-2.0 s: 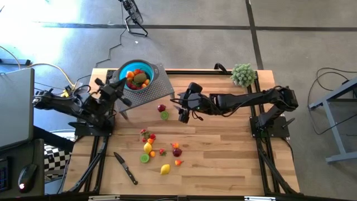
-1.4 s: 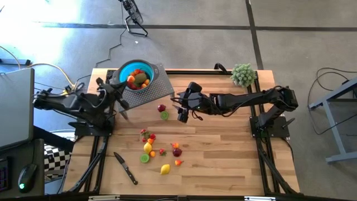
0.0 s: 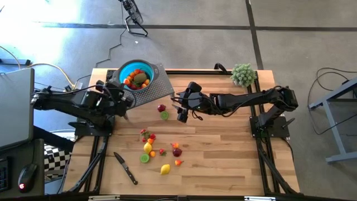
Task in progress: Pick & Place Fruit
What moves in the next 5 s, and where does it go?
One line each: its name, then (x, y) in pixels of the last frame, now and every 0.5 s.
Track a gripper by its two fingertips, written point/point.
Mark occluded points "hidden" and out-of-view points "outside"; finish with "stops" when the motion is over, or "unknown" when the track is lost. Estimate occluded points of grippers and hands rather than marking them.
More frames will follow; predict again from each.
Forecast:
robot's left gripper: (124, 83)/(124, 83) (123, 82)/(123, 82) (125, 81)/(127, 82) (130, 85)/(130, 85) (141, 95)/(141, 95) (141, 99)/(141, 99) (147, 111)/(147, 111) (144, 116)/(144, 116) (144, 117)/(144, 117) (144, 120)/(144, 120) (148, 126)/(148, 126)
robot's right gripper: (173, 104)/(177, 94) (173, 104)/(177, 94) (173, 104)/(177, 94) (173, 106)/(177, 96) (174, 112)/(176, 102) (174, 113)/(176, 102) (174, 113)/(177, 103) (170, 119)/(173, 109) (167, 123)/(170, 114) (168, 130)/(171, 121) (176, 126)/(178, 117)

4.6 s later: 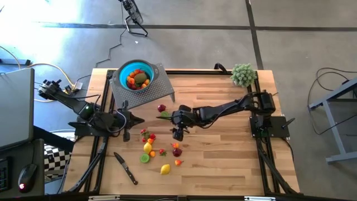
robot's left gripper: (145, 121)/(145, 121) (148, 129)/(148, 129) (149, 132)/(149, 132) (149, 132)/(149, 132) (150, 130)/(150, 130) (150, 130)/(150, 130) (150, 134)/(150, 134) (147, 143)/(147, 143) (135, 147)/(135, 147) (136, 149)/(137, 150) (133, 148)/(138, 154)
robot's right gripper: (171, 129)/(173, 121) (177, 126)/(178, 117) (182, 131)/(184, 121) (188, 126)/(189, 124) (193, 117)/(193, 117) (198, 112)/(198, 112) (205, 108)/(205, 108) stops

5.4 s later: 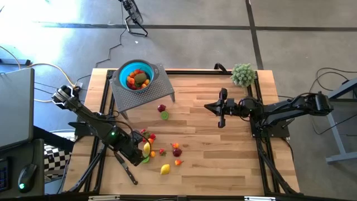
robot's left gripper: (133, 147)/(140, 157) (139, 152)/(146, 161) (139, 154)/(147, 163) (141, 154)/(149, 163) (142, 154)/(149, 163) (142, 155)/(150, 164) (142, 155)/(150, 163) (142, 156)/(149, 164) (142, 157)/(148, 164) (141, 158)/(146, 164) (139, 162)/(143, 168)

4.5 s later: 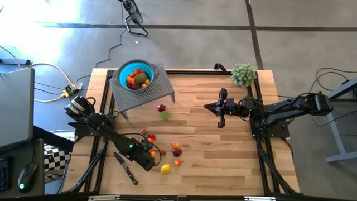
kiwi half: hidden hidden hidden (144, 150) (145, 134) (143, 110) (140, 79) (138, 74) hidden hidden hidden
robot's left gripper: (141, 158)/(146, 164) (139, 162)/(143, 168) (140, 161)/(144, 168) (142, 153)/(146, 160) (150, 134)/(152, 142) (145, 105)/(150, 112) (137, 78)/(144, 83) (128, 69)/(136, 71) (135, 73)/(142, 76) stops

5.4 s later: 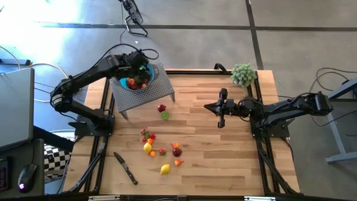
robot's left gripper: (133, 68)/(142, 72) (129, 71)/(138, 76) (135, 77)/(139, 80) (138, 104)/(138, 104) (137, 129)/(137, 130) (135, 143)/(135, 143) (135, 144)/(135, 144) (130, 140)/(136, 146) (138, 141)/(148, 147) (139, 147)/(148, 152) (139, 148)/(149, 152)

